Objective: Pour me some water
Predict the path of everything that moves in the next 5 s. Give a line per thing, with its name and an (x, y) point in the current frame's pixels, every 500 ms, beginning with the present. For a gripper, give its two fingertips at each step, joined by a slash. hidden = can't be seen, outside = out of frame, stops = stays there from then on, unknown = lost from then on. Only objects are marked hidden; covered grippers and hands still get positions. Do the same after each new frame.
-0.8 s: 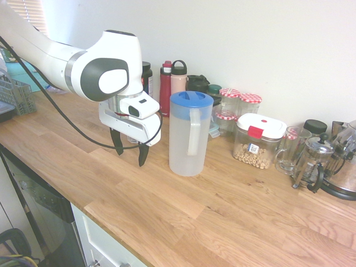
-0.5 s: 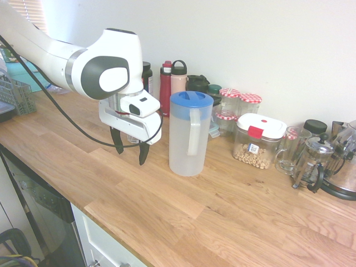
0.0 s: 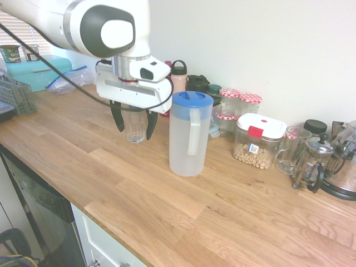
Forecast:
translucent pitcher with blue lid: (189, 133) (189, 133) (189, 133) (190, 132) (191, 131) (192, 129) (189, 126) (175, 119) (162, 111) (151, 108) (144, 113)
gripper: (150, 136)/(125, 129) (181, 119)/(149, 117) (202, 117)/(170, 115) (211, 131)/(181, 128) (210, 125)/(187, 123) (202, 124)/(192, 123) (199, 123)/(194, 123) (199, 109)/(194, 108) (171, 92)/(167, 92) (161, 90)/(157, 90) (150, 88)/(146, 90)

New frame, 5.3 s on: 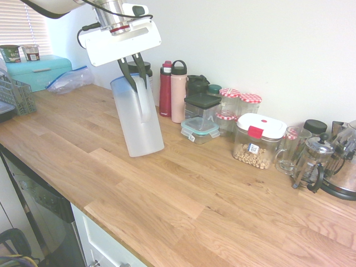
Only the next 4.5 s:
translucent pitcher with blue lid: (138, 115) (145, 117) (151, 119) (154, 115) (157, 109) (160, 104) (174, 102) (198, 114) (200, 129) (198, 134)
gripper: (145, 88)/(140, 90) (155, 93)/(151, 95) (159, 91)/(155, 93) (159, 88)/(156, 90) (159, 89)/(156, 91) (172, 78)/(168, 80) (187, 87)/(182, 88) (206, 106)/(200, 106) (207, 121)/(202, 121) (203, 126)/(198, 126)

